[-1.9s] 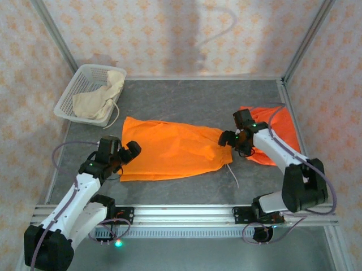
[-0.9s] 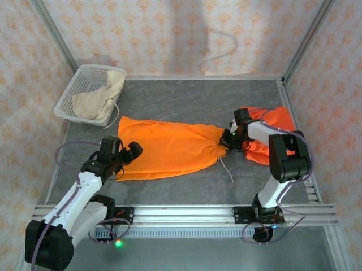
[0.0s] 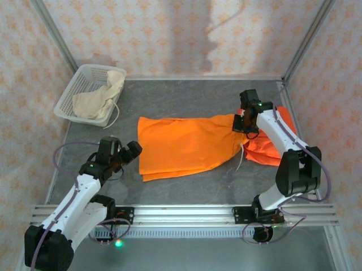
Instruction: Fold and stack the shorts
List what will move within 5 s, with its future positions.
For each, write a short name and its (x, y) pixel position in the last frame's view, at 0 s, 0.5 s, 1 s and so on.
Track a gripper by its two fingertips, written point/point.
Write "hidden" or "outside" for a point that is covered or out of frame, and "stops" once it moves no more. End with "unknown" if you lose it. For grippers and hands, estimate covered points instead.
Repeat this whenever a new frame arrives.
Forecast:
orange shorts: (189, 146) (208, 142) (208, 142) (197, 143) (188, 150) stops
robot's left gripper: (123, 160)/(138, 148) (123, 160)/(138, 148) (123, 160)/(138, 148) (123, 161)/(138, 149) (124, 163)/(138, 151) (131, 152)/(143, 140) (154, 153)/(166, 143) (161, 153)/(173, 144) (161, 151)/(174, 142) (158, 150)/(172, 141) (162, 144)/(171, 138)
robot's right gripper: (240, 130)/(240, 130) (254, 117)/(254, 117) (245, 109)/(245, 109) (209, 112)/(209, 112) (174, 155)/(178, 152) (165, 140)/(184, 141) (178, 156)/(195, 153) (173, 170)/(190, 160) (177, 171)/(189, 163) (184, 163)/(185, 162) (183, 161)/(184, 161)

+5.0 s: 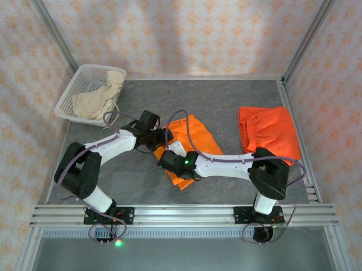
orange shorts: (187, 151) (186, 147) (189, 137) (193, 135) (192, 143) (193, 147) (191, 150) (191, 151) (192, 151) (192, 151) (186, 148)
robot's left gripper: (162, 144)/(171, 138) (178, 120)/(178, 120) (200, 93)/(200, 93) (194, 97)/(194, 97) (175, 130)/(175, 130) (168, 145)/(169, 145) (158, 138)/(169, 133) (168, 134)/(182, 126) (168, 147)/(183, 139) (181, 148)/(196, 145) (178, 164)/(195, 164)
robot's right gripper: (183, 161)/(184, 161) (193, 146)/(194, 145) (216, 120)/(217, 120) (212, 121)/(213, 120) (193, 151)/(194, 150) (185, 171)/(189, 167) (179, 179)/(190, 170) (183, 158)/(201, 153) (192, 155)/(211, 154) (214, 139)/(232, 144) (213, 142)/(231, 146)

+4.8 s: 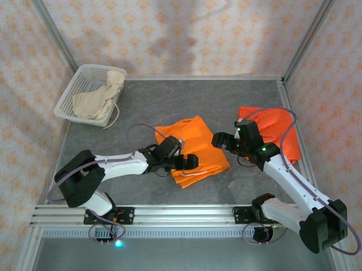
orange shorts: (192, 151) (175, 144) (172, 143) (172, 143) (172, 143) (172, 143) (172, 142) (172, 142) (177, 141) (194, 137) (225, 132)
robot's left gripper: (180, 166)/(197, 164) (157, 152)/(174, 151) (156, 136)/(173, 133) (151, 150)/(167, 144) (151, 151)/(166, 145) (151, 150)/(166, 145) (152, 149)/(167, 144) (153, 149)/(167, 143) (150, 149)/(165, 143) (146, 150)/(161, 143) (146, 149)/(161, 143)
robot's right gripper: (215, 140)/(233, 145) (208, 144)/(225, 149) (201, 142)/(217, 147) (189, 133)/(203, 139) (186, 135)/(199, 141) (182, 132)/(194, 139) (181, 131)/(192, 138) (180, 134)/(187, 139) (186, 141)/(186, 141) (205, 129)/(205, 129) (234, 117)/(235, 117)

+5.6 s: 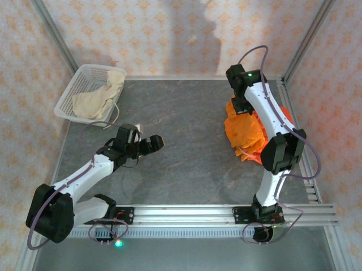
orange shorts: (247, 127) (252, 122) (257, 117) (260, 119) (265, 123) (269, 125) (271, 127) (274, 129) stops
robot's left gripper: (146, 149)/(162, 142) (146, 149)/(162, 142) (146, 149)/(162, 143) (146, 148)/(162, 142) (146, 148)/(162, 142) (145, 149)/(161, 143) (144, 148)/(160, 142) (142, 146)/(158, 140) (122, 126)/(142, 118) (86, 107)/(103, 91) (96, 94)/(109, 82)
robot's right gripper: (249, 110)/(250, 110) (265, 110)/(266, 110) (264, 104)/(265, 104) (268, 106)/(269, 106) (280, 105)/(281, 105) (285, 111)/(304, 103) (257, 104)/(279, 109) (236, 133)/(253, 143) (235, 129)/(250, 140) (237, 120)/(252, 129) (234, 123)/(249, 132)

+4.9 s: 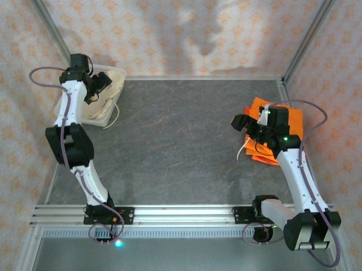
beige shorts: (100, 99) (100, 99) (100, 98) (102, 81) (121, 90) (147, 120) (160, 135) (160, 135) (171, 124) (174, 121) (175, 120)
robot's left gripper: (93, 97)/(106, 84) (109, 91)/(118, 84) (114, 86)/(114, 86) (89, 55)/(89, 55) (96, 23)/(96, 23) (153, 70)/(167, 66) (129, 114)/(146, 106) (119, 124)/(133, 113) (117, 129)/(132, 117) (117, 137)/(131, 124) (110, 138)/(124, 125)
robot's right gripper: (234, 122)/(250, 131) (233, 125)/(249, 134) (233, 126)/(249, 134) (234, 125)/(249, 133) (234, 124)/(250, 133) (234, 123)/(249, 132) (204, 134)/(221, 135) (162, 158)/(179, 151) (183, 125)/(198, 130) (170, 155)/(183, 140) (179, 163)/(184, 151)

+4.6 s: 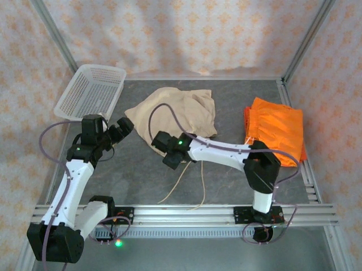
beige shorts: (174, 121) (175, 119) (176, 117) (178, 117) (179, 118) (179, 118) (179, 118) (158, 111) (131, 101) (126, 103) (133, 108)
robot's left gripper: (116, 137)/(130, 124) (108, 139)/(123, 125) (104, 142)/(117, 126) (118, 150)/(127, 132) (130, 149)/(137, 133) (136, 138)/(140, 130) (135, 124)/(135, 124) (108, 65)/(108, 65) (67, 27)/(67, 27) (42, 11)/(42, 11) (126, 41)/(126, 41)
robot's right gripper: (173, 159)/(184, 143) (180, 163)/(185, 153) (186, 151)/(186, 151) (200, 130)/(200, 130) (200, 131)/(200, 131) (202, 131)/(202, 131) (206, 127)/(206, 127) (204, 106)/(204, 106) (187, 94)/(187, 94) (179, 101)/(179, 101) (212, 114)/(212, 114)

